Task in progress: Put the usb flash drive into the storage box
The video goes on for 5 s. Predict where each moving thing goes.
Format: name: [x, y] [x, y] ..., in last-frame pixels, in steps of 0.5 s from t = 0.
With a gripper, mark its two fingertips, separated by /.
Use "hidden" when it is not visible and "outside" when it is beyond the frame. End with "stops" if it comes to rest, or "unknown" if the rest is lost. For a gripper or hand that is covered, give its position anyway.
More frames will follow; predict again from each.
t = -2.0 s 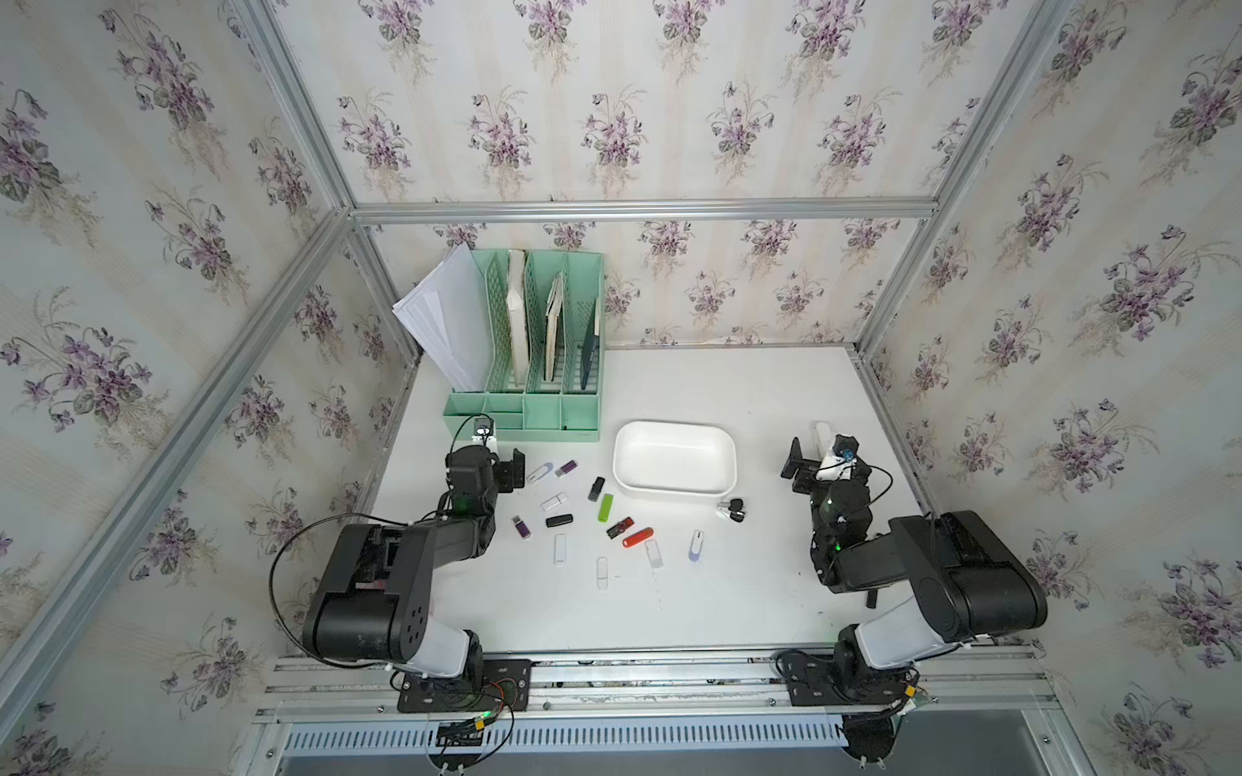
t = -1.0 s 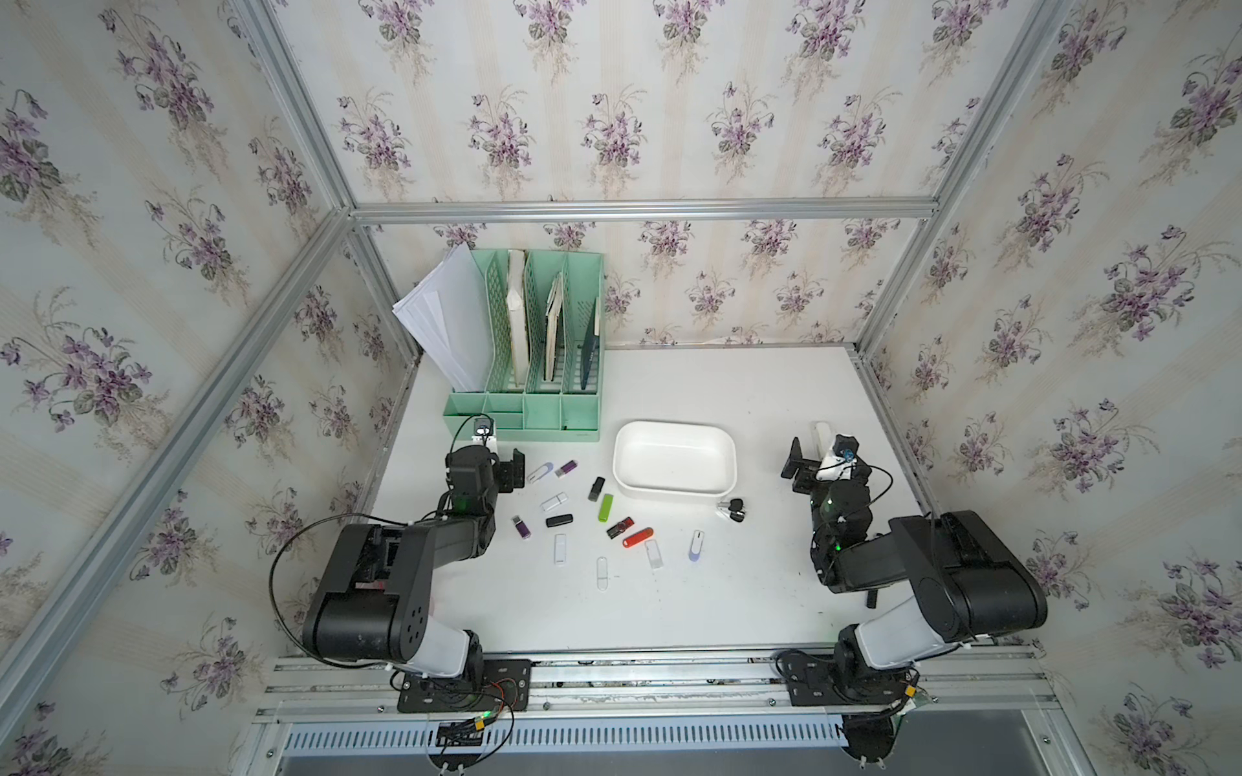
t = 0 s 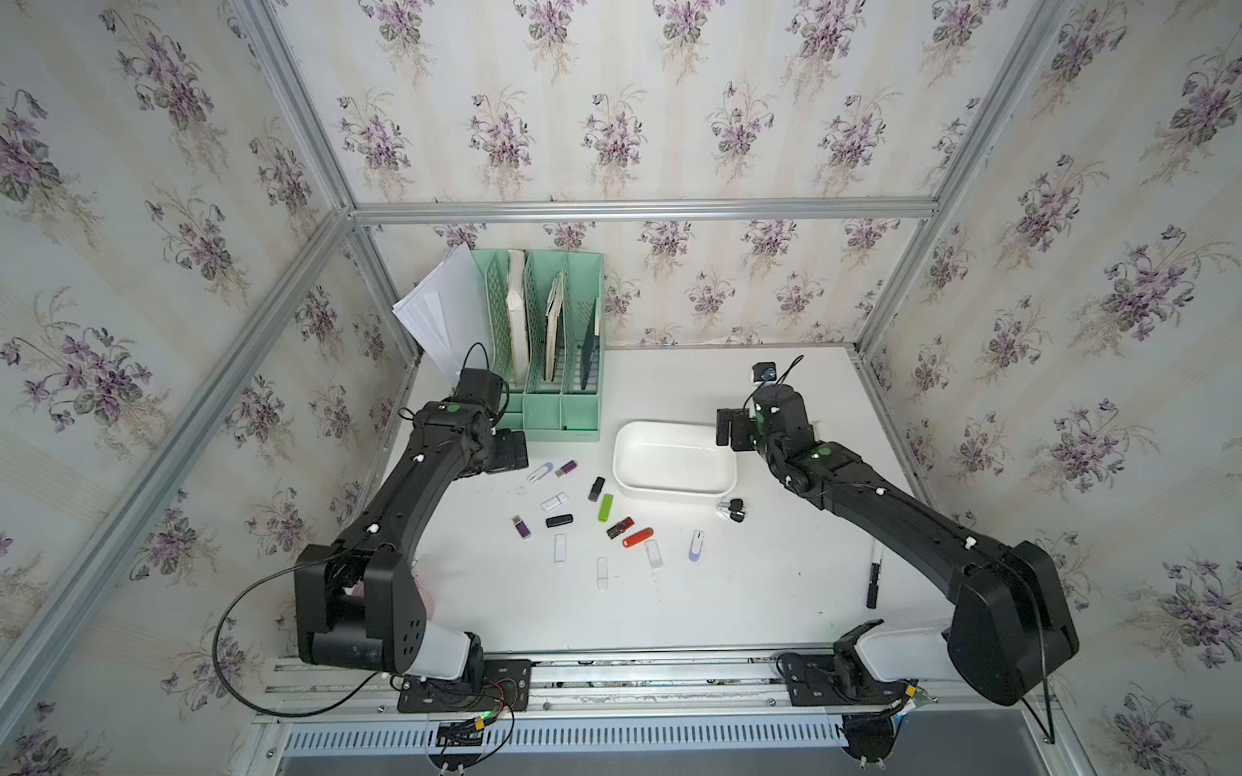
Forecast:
robot's left gripper: [465, 469]/[516, 460] [485, 530]/[527, 514] [494, 530]/[526, 518] [503, 536]/[530, 526] [509, 537]/[528, 531] stops
robot's right gripper: [719, 414]/[767, 411] [687, 466]/[733, 460] [681, 486]/[728, 481] [676, 494]/[722, 488] [671, 509]/[716, 502] [672, 515]/[717, 509] [670, 523]/[712, 518] [667, 537]/[706, 533] [678, 542]/[708, 540] [691, 544]/[704, 543] [693, 545]/[701, 544]

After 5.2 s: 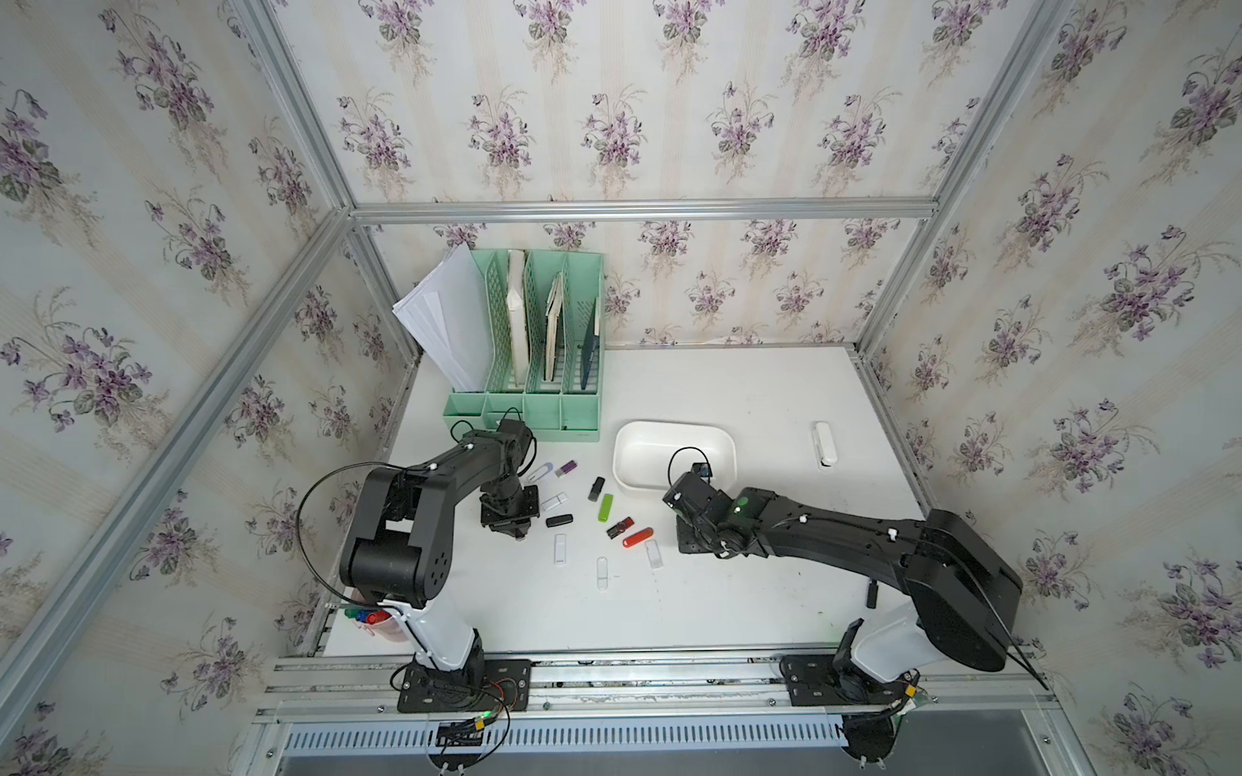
dark purple usb drive: [520, 526] hidden hidden hidden hidden hidden hidden hidden [677, 471] stops
robot's left gripper: [518, 538]/[526, 536] [523, 519]/[531, 517] [539, 478]/[547, 477] [578, 455]/[586, 455] [589, 457]/[598, 457] [645, 448]/[654, 449] [671, 467]/[680, 467] [674, 470]/[686, 471] [646, 434]/[670, 434] [512, 493]/[548, 487] [515, 484]/[546, 481]
robot's right gripper: [689, 533]/[697, 533] [693, 457]/[702, 457] [697, 452]/[705, 451] [698, 460]/[705, 458] [695, 453]/[712, 450] [756, 440]/[779, 444] [777, 454]/[799, 460] [773, 466]/[794, 472] [733, 478]/[762, 480] [687, 495]/[717, 490] [683, 501]/[713, 495]

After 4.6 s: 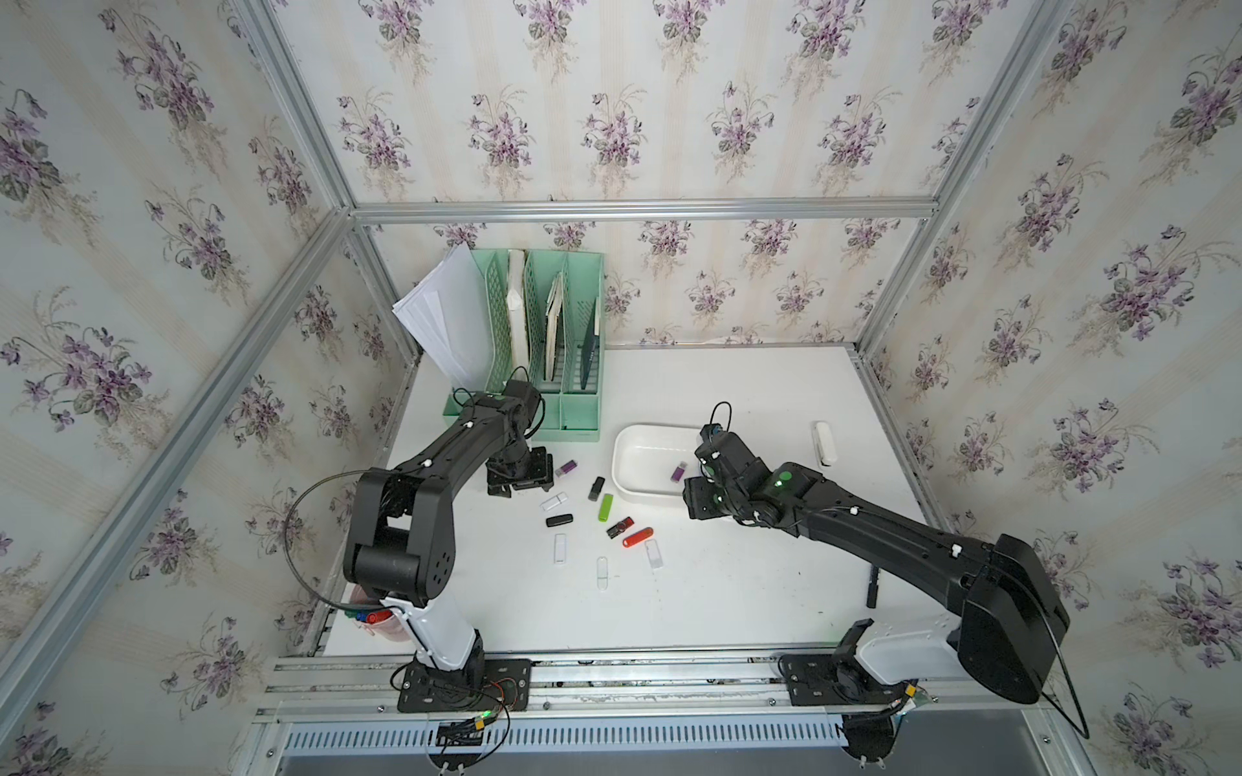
robot's left gripper: [512, 495]/[547, 489] [515, 482]/[545, 480] [522, 474]/[551, 472] [528, 478]/[544, 477] [530, 479]/[540, 479] [529, 484]/[539, 484] [529, 486]/[539, 485] [529, 487]/[538, 486] [529, 488]/[538, 488] [527, 488]/[536, 488] [535, 464]/[545, 463]
robot's right gripper: [685, 496]/[715, 491] [683, 502]/[713, 497] [670, 521]/[699, 514] [648, 551]/[675, 538] [642, 555]/[665, 542] [646, 558]/[664, 548] [643, 556]/[657, 548] [645, 554]/[654, 550] [645, 545]/[654, 541] [650, 472]/[659, 469] [656, 465]/[665, 462]

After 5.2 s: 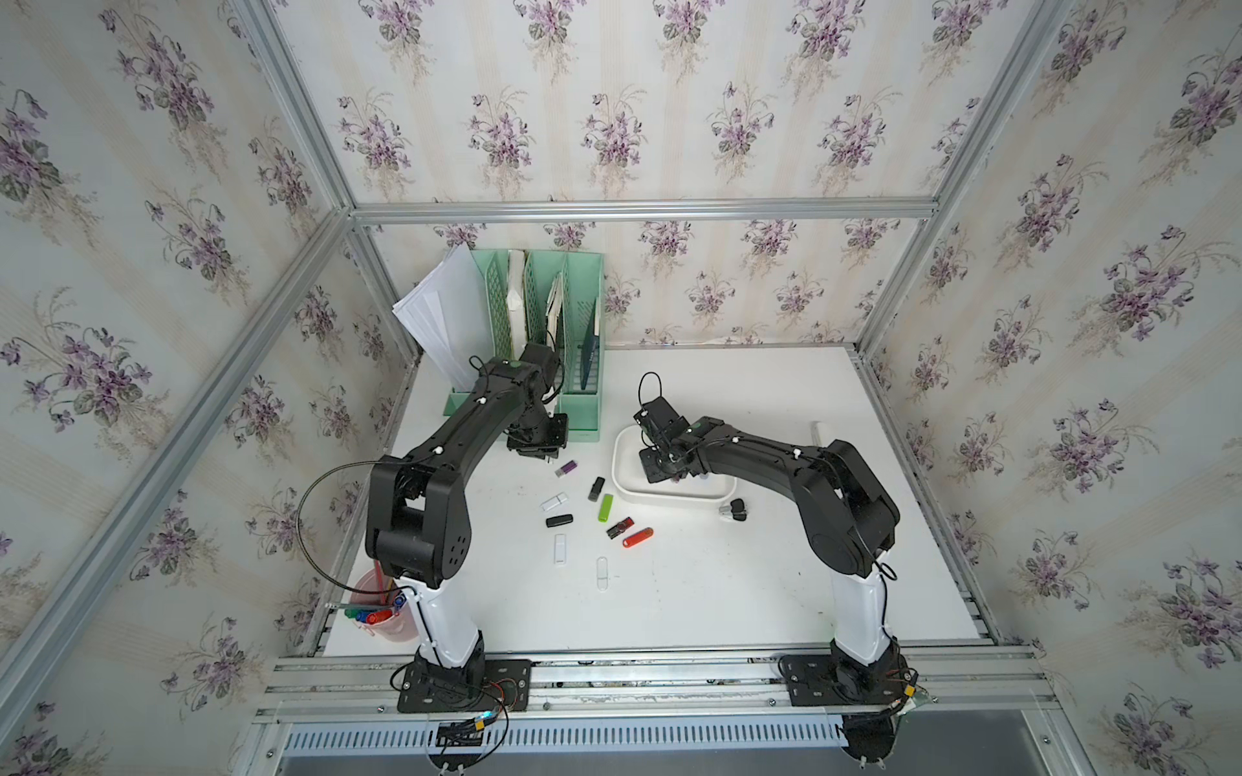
robot's left gripper: [545, 455]/[556, 455] [558, 458]/[569, 458] [571, 455]/[582, 455] [596, 457]/[607, 458] [611, 460]/[622, 462] [640, 466]/[651, 468] [659, 473]/[669, 475] [662, 474]/[679, 477] [628, 441]/[656, 443] [544, 479]/[578, 483] [549, 464]/[579, 471]
robot's right gripper: [654, 466]/[662, 463] [654, 467]/[662, 464] [662, 468]/[671, 466] [677, 469]/[685, 466] [676, 461]/[694, 457] [741, 446]/[762, 448] [752, 451]/[774, 454] [754, 453]/[775, 455] [746, 453]/[769, 454] [708, 461]/[734, 460] [709, 466]/[735, 464]

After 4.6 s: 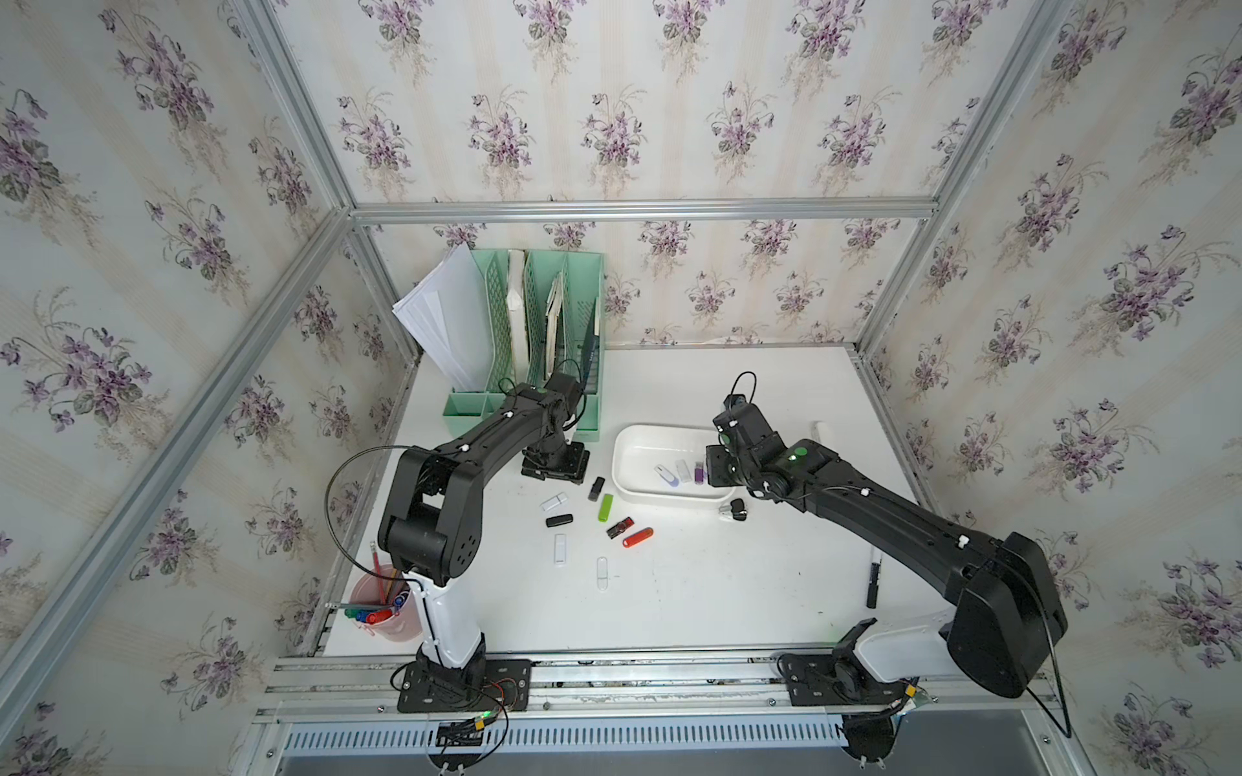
robot's right gripper: [708, 461]/[733, 460] [709, 466]/[735, 465] [708, 467]/[733, 465] [701, 471]/[726, 468] [653, 519]/[677, 511] [603, 569]/[627, 557] [592, 582]/[615, 570] [592, 580]/[612, 570] [602, 576]/[610, 572] [601, 562]/[609, 558] [645, 482]/[653, 480]

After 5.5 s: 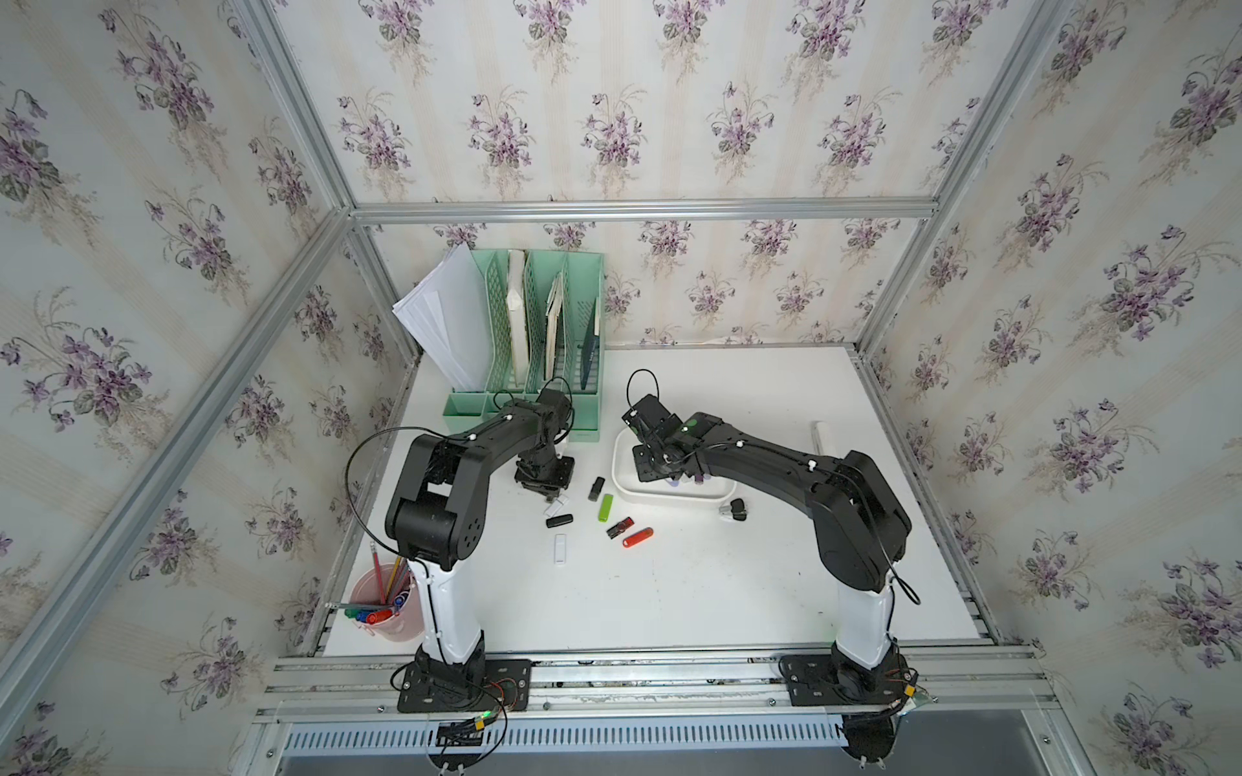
robot's left gripper: [549, 493]/[557, 494] [548, 495]/[557, 496] [548, 494]/[557, 496] [551, 483]/[559, 484] [598, 447]/[607, 450] [644, 453]/[653, 456] [644, 466]/[653, 470] [645, 468]/[655, 471] [651, 468]/[661, 472] [568, 459]/[601, 464] [543, 506]/[573, 510]
robot's right gripper: [650, 465]/[657, 463] [643, 473]/[651, 471] [659, 469]/[666, 468] [656, 459]/[674, 455] [717, 441]/[740, 443] [755, 478]/[784, 484] [742, 482]/[771, 489] [750, 477]/[779, 485] [755, 477]/[784, 485] [732, 473]/[765, 478] [712, 476]/[745, 478]

